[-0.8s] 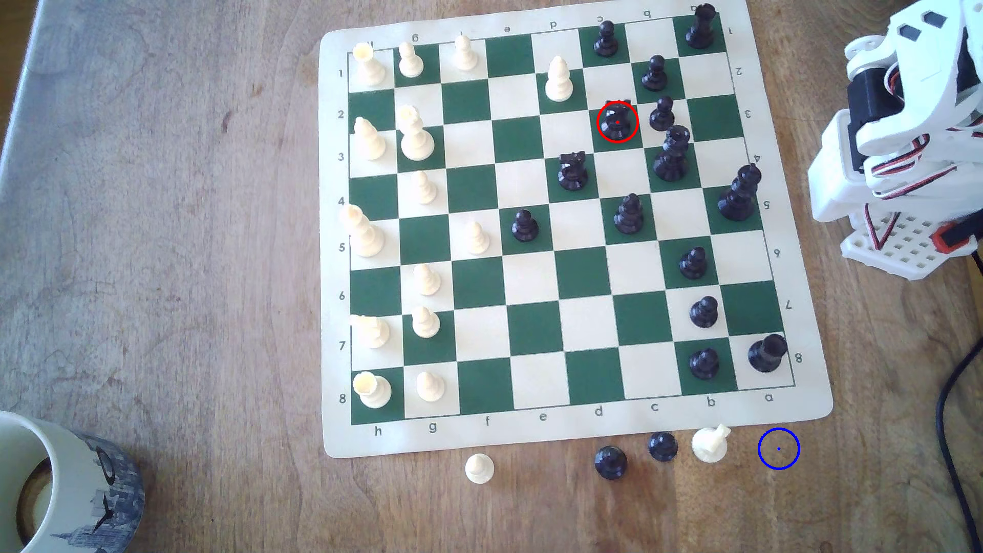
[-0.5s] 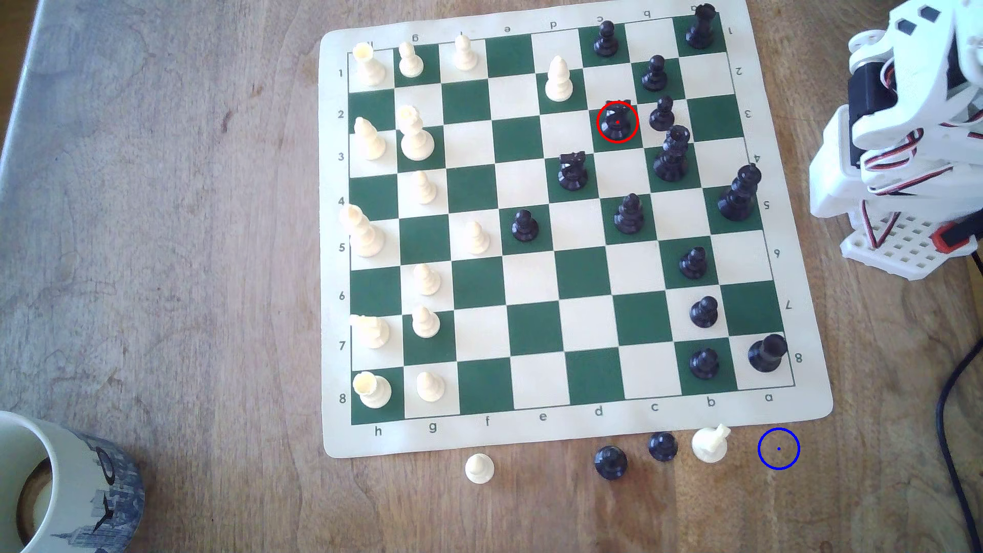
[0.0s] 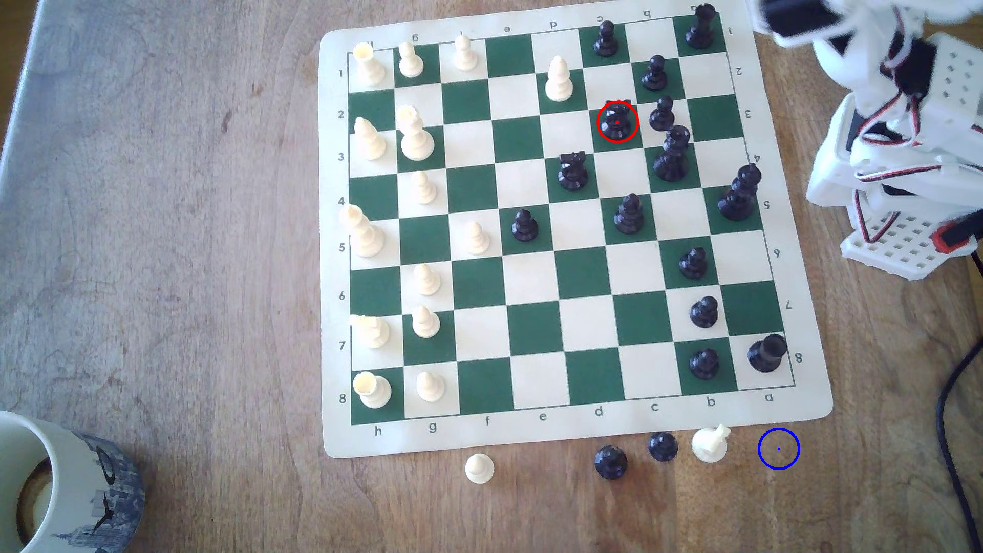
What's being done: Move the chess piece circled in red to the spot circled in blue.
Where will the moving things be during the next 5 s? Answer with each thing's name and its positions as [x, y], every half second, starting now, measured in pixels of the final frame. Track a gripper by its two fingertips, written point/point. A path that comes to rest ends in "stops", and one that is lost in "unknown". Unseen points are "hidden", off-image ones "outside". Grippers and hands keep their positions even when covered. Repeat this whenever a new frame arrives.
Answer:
black chess knight: [616, 120] [616, 120] [616, 120] [616, 120] [616, 120] [616, 120] [616, 120] [618, 119] [627, 113] [664, 160] hidden
gripper: outside outside [661, 77]/[662, 65] [631, 83]/[632, 62] [617, 91]/[618, 61] [607, 103]/[608, 79] [612, 115]/[613, 95] [606, 127]/[607, 115] [609, 128]/[610, 124] [665, 150]/[664, 146] [718, 279]/[714, 275]

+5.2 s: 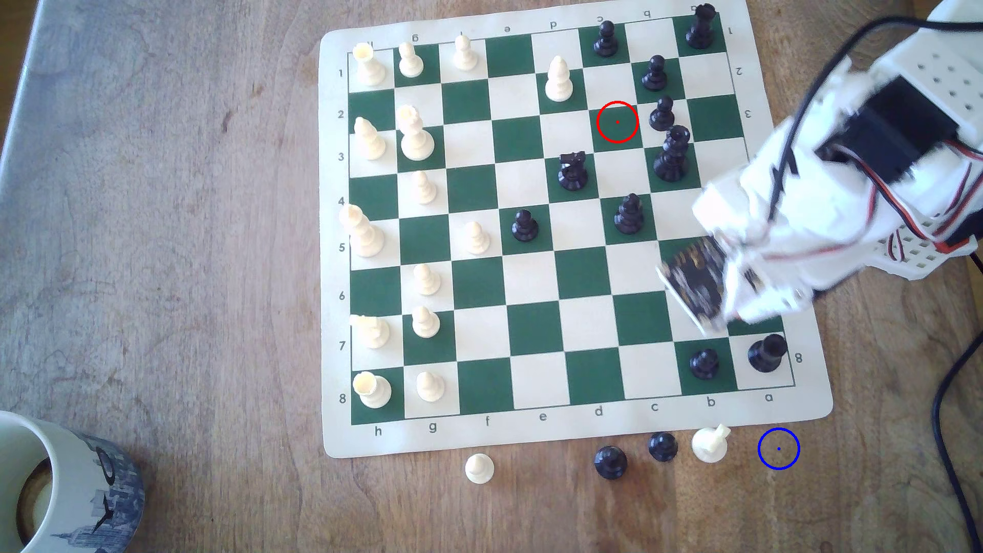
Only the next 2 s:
gripper: [734, 318]/[730, 314] [811, 410]/[806, 407] [821, 444]/[816, 442] [814, 455]/[810, 453] [803, 451]/[775, 441]

